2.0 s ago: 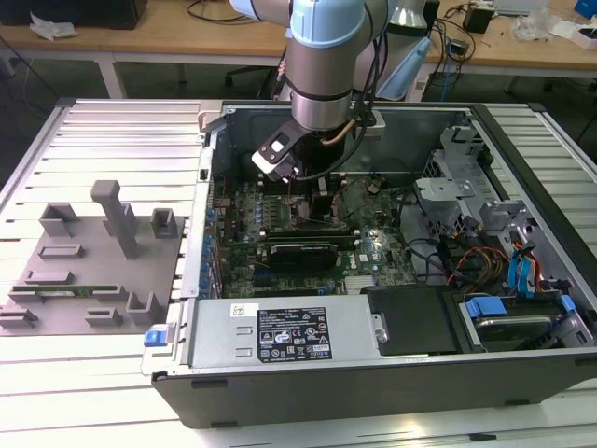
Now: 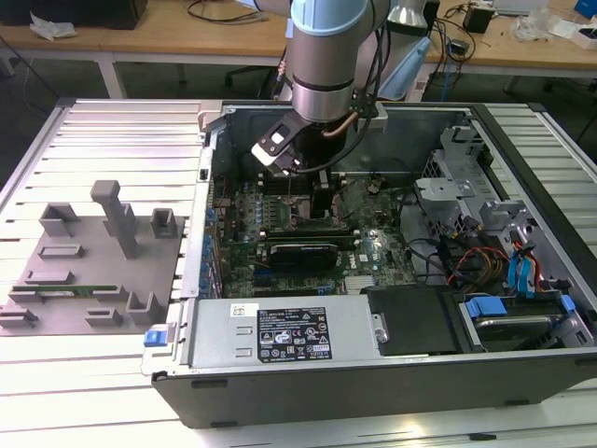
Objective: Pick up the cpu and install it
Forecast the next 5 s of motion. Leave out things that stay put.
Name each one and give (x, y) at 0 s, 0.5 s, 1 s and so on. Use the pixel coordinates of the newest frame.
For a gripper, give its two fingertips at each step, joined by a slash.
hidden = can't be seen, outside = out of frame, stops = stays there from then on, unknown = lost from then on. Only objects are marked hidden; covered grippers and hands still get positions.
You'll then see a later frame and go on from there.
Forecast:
gripper: (317, 218)/(312, 196) (317, 217)/(312, 196) (316, 214)/(313, 201) (315, 207)/(314, 207) (315, 207)/(315, 207) (314, 209)/(314, 208) (315, 211)/(315, 210) (314, 212)/(314, 212) (314, 213)/(314, 212) (315, 209)/(315, 208) (316, 198)/(316, 198)

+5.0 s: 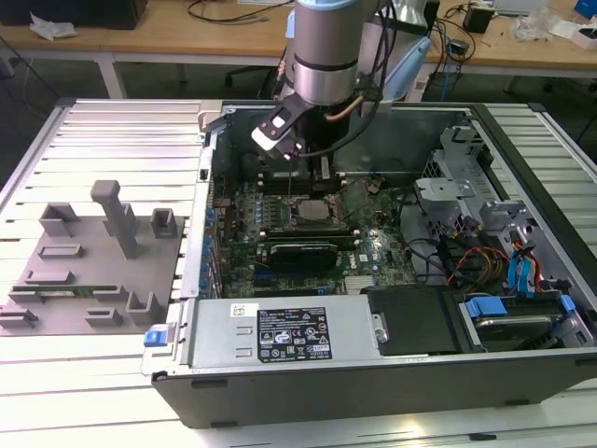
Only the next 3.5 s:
gripper: (316, 198)/(316, 198) (317, 188)/(317, 188) (318, 187)/(317, 187) stops

